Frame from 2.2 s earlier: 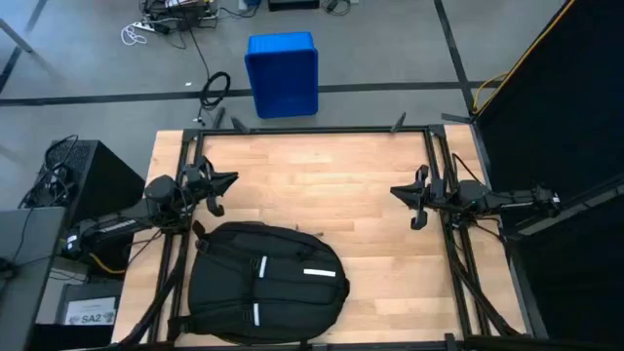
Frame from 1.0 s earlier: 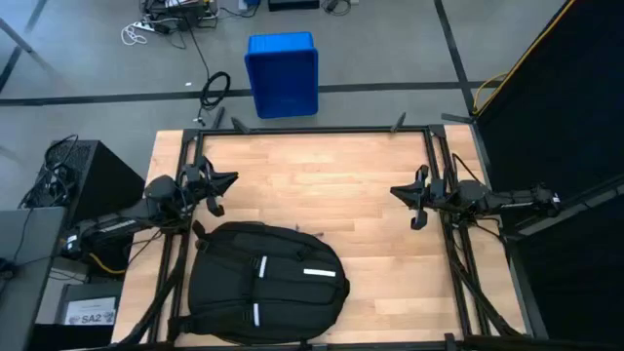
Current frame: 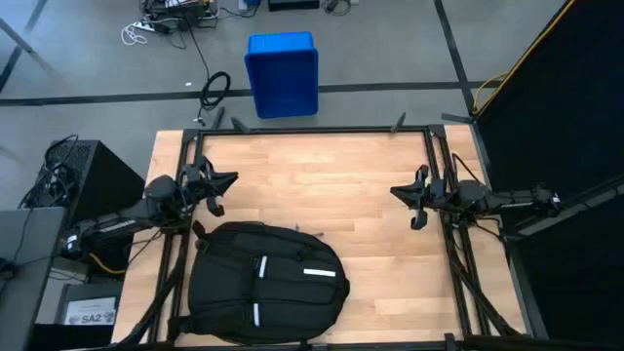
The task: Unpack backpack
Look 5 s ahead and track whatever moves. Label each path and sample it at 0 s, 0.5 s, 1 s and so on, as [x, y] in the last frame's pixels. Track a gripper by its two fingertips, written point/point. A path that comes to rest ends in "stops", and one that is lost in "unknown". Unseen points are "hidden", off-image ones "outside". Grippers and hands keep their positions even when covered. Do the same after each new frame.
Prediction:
left gripper: [238, 174]/[238, 176] [238, 174]/[238, 176] [238, 174]/[238, 176] [238, 174]/[238, 176] [238, 174]/[238, 176] [238, 174]/[238, 176] [238, 174]/[238, 176] [238, 173]/[238, 176] [238, 173]/[238, 176] [235, 171]/[236, 174] [217, 160]/[218, 163]

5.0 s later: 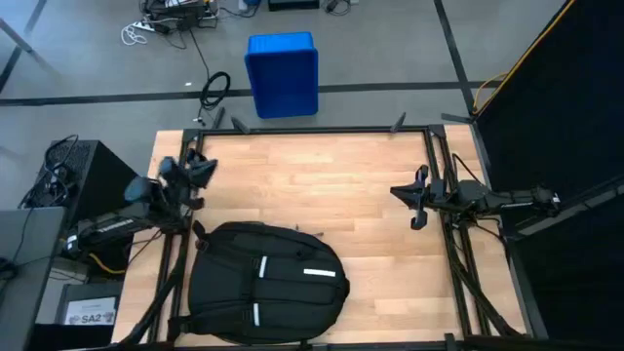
black backpack: [266, 283] [266, 283] [266, 283] [266, 283] [266, 283] [266, 283] [266, 283] [266, 282] [268, 273] [278, 254] [284, 246]
left gripper: [216, 160]/[217, 163] [245, 162]/[245, 165] [257, 183]/[257, 186] [261, 214]/[260, 217] [264, 246]/[262, 249] [287, 276]/[279, 288] [298, 275]/[284, 296] [304, 277]/[294, 294] [315, 265]/[313, 270] [326, 227]/[325, 232] [324, 203]/[323, 215]

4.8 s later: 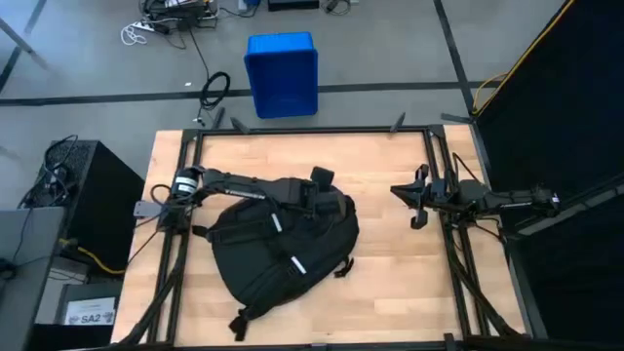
black backpack: [284, 246] [284, 246] [284, 246] [284, 246] [284, 246] [284, 246] [284, 246] [284, 246] [284, 246] [289, 243] [297, 239]
left gripper: [330, 206]/[330, 211] [317, 199]/[314, 221] [278, 228]/[269, 249] [258, 232]/[248, 253] [256, 234]/[246, 255] [256, 238]/[246, 255] [255, 244]/[250, 253] [254, 245]/[252, 250] [262, 234]/[260, 238] [273, 221]/[273, 225] [285, 212]/[285, 216]

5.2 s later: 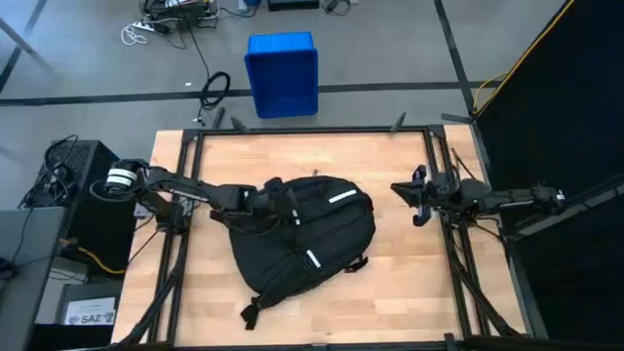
black backpack: [300, 238] [300, 238] [300, 238] [295, 237] [282, 240] [275, 244] [277, 253] [287, 261] [294, 227] [297, 166] [313, 157]
left gripper: [290, 209]/[290, 213] [297, 196]/[295, 214] [300, 192]/[298, 215] [300, 191]/[297, 213] [297, 182]/[290, 194] [291, 174]/[285, 179] [296, 177]/[292, 179] [302, 187]/[299, 189] [305, 161]/[302, 163] [308, 112]/[305, 116] [313, 168]/[312, 172]
right gripper: [391, 184]/[391, 187] [380, 190]/[381, 194] [366, 198]/[368, 204] [355, 192]/[356, 197] [340, 188]/[341, 192] [331, 189]/[331, 192] [331, 192]/[331, 196] [331, 191]/[331, 195] [333, 164]/[333, 168] [336, 123]/[335, 127] [339, 159]/[338, 163]

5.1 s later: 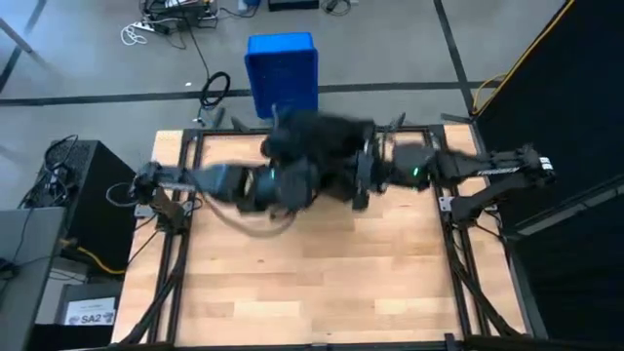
black backpack: [317, 158] [315, 194] [314, 206] [314, 213] [315, 213] [312, 210] stops
left gripper: [314, 186]/[313, 190] [318, 253]/[318, 257] [318, 264]/[318, 268] [317, 268]/[318, 274] [309, 261]/[313, 272] [276, 240]/[280, 251] [270, 230]/[274, 242] stops
right gripper: [339, 172]/[339, 175] [340, 239]/[342, 243] [343, 253]/[353, 273] [339, 256]/[351, 283] [326, 243]/[334, 266] [325, 240]/[330, 260] [325, 239]/[329, 258] [323, 240]/[326, 253] [320, 241]/[322, 247] stops

